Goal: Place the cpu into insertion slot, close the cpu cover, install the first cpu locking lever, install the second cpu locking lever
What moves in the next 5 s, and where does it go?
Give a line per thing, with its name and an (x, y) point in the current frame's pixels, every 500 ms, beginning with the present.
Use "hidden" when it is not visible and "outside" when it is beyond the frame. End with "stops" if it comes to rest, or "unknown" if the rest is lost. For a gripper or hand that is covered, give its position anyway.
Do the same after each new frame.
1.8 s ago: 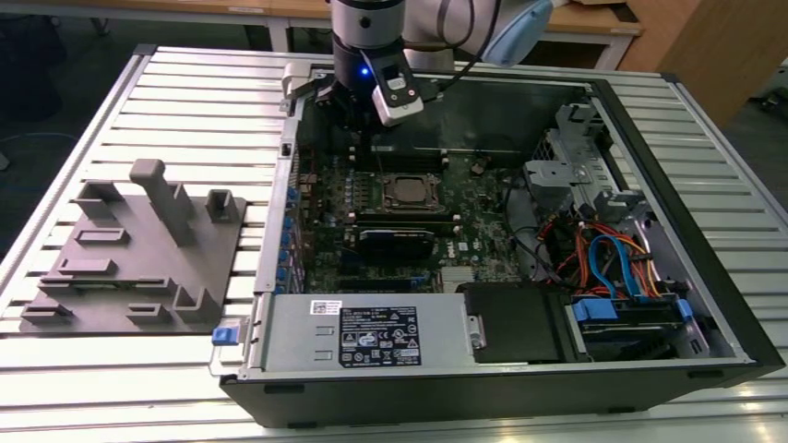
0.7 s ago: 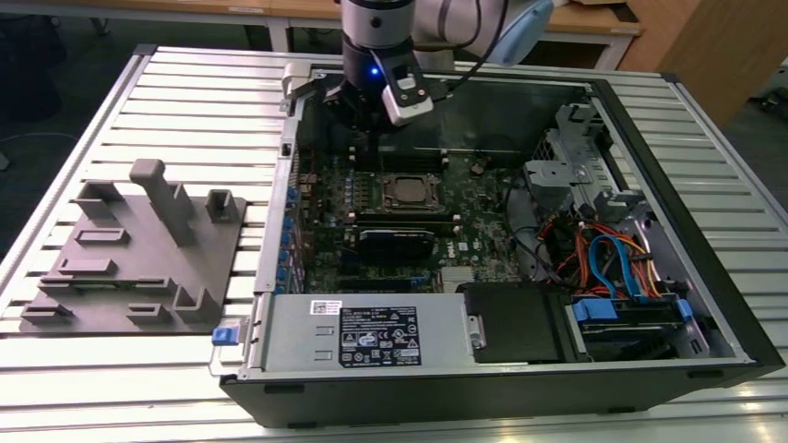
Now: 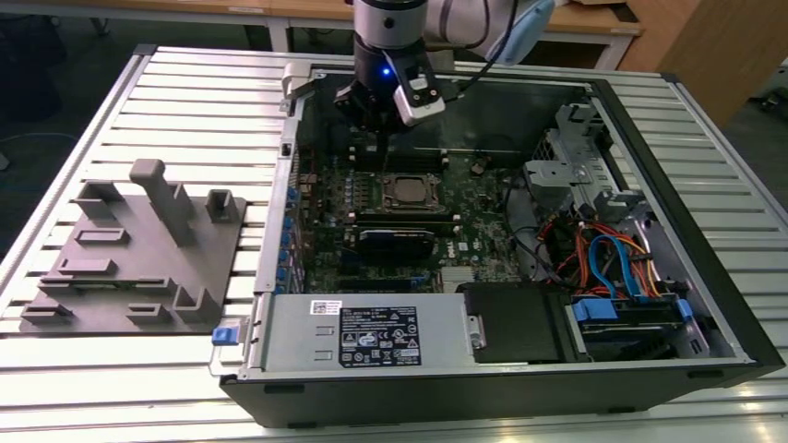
metal cpu locking lever: (387, 155) (398, 160) (405, 162) stops

